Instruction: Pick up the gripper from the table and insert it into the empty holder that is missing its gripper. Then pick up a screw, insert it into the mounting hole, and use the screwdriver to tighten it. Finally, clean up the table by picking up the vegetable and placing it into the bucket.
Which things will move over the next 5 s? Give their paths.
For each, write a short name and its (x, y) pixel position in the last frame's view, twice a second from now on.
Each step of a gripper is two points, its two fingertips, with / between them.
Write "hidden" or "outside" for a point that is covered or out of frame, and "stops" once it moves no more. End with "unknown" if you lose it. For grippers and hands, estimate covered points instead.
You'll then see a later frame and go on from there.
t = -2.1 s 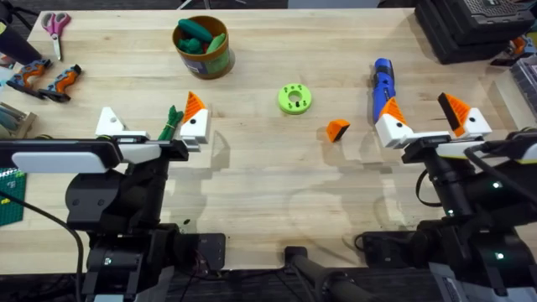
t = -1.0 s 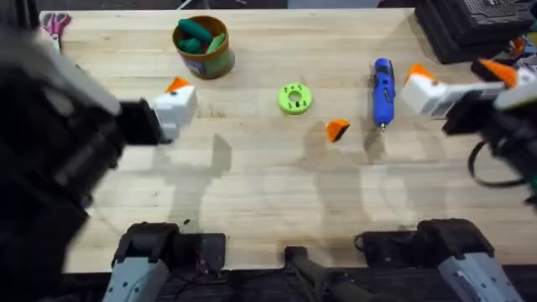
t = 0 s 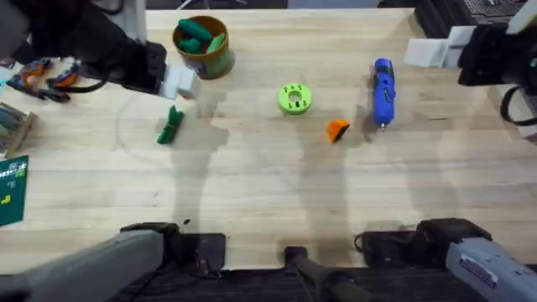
left gripper: (134, 87)/(191, 96) (137, 107)/(193, 114) (139, 127)/(195, 132) (140, 127)/(196, 132) (139, 71)/(206, 80) (155, 43)/(231, 62) (170, 99)/(243, 121) (176, 104)/(247, 125) (193, 107)/(260, 138) (198, 109)/(263, 144) (198, 109)/(263, 145)

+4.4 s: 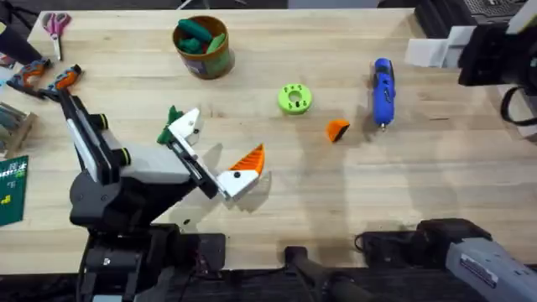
orange gripper finger piece: (337, 130) (337, 130) (337, 130) (337, 130) (337, 130) (337, 130) (337, 130) (337, 130) (337, 130) (336, 132) (316, 114)
right gripper: (416, 61)/(467, 65) (416, 59)/(467, 63) (415, 57)/(466, 61) (391, 68)/(440, 68) (340, 102)/(384, 91) (318, 130)/(356, 112) (318, 138)/(352, 123) (321, 139)/(351, 123) (325, 140)/(350, 123) (329, 137)/(344, 125) (314, 113)/(323, 114)

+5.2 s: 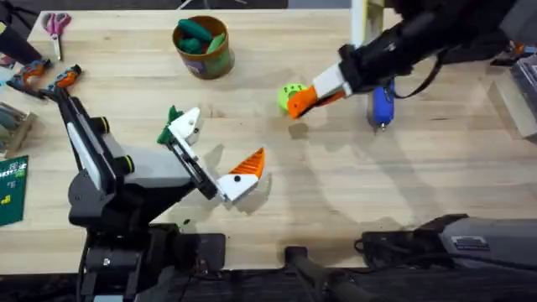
orange gripper finger piece: (303, 102) (277, 111) (252, 119) (233, 121) (231, 118) (227, 121) (222, 124) (215, 125) (209, 124) stops
left gripper: (198, 108)/(263, 148) (202, 110)/(265, 152) (205, 111)/(267, 157) (207, 112)/(268, 160) (207, 112)/(268, 159) (207, 112)/(268, 159) (206, 111)/(267, 158) (202, 109)/(265, 155) stops
right gripper: (302, 98)/(310, 106) (280, 106)/(288, 114) (258, 114)/(265, 122) (241, 115)/(250, 124) (237, 111)/(248, 122) (233, 114)/(244, 125) (226, 117)/(237, 128) (219, 118)/(230, 129) (211, 116)/(222, 128) (207, 115)/(218, 128) (206, 115)/(217, 128)

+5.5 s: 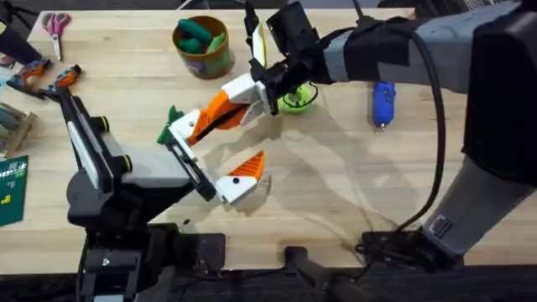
left gripper: (199, 109)/(263, 150) (200, 110)/(263, 151) (199, 109)/(262, 149) (196, 109)/(260, 146) (190, 107)/(257, 141) (190, 107)/(257, 141) (191, 107)/(258, 141) (218, 113)/(263, 149) (236, 118)/(266, 154) stops
right gripper: (205, 114)/(216, 128) (206, 114)/(216, 128) (205, 114)/(215, 127) (202, 113)/(213, 126) (196, 112)/(208, 125) (196, 112)/(208, 126) (192, 111)/(207, 129) (196, 108)/(217, 126) (223, 87)/(237, 103) (255, 70)/(270, 76) (281, 78)/(301, 76)

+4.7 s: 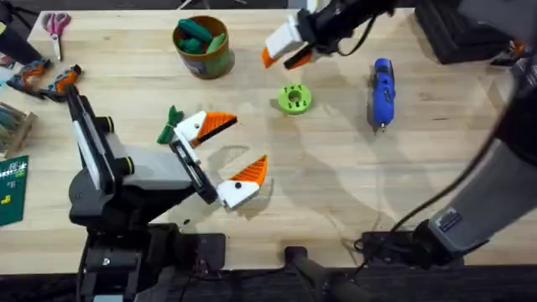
right gripper: (266, 67)/(286, 67) (291, 85)/(311, 82) (297, 99)/(317, 94) (285, 108)/(305, 98) (287, 111)/(303, 99) (292, 109)/(302, 100) (295, 107)/(301, 102) (295, 106)/(300, 102) (294, 100)/(300, 96) (288, 84)/(293, 81) (255, 61)/(260, 58)

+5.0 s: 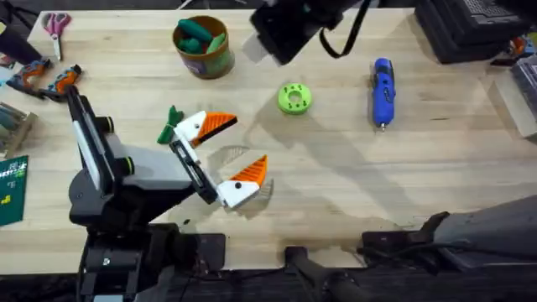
right gripper: (255, 61)/(260, 58) (200, 86)/(205, 82) (183, 117)/(188, 113) (185, 119)/(190, 115) (188, 121)/(193, 118) (190, 123)/(196, 120) (191, 125)/(196, 122) stops

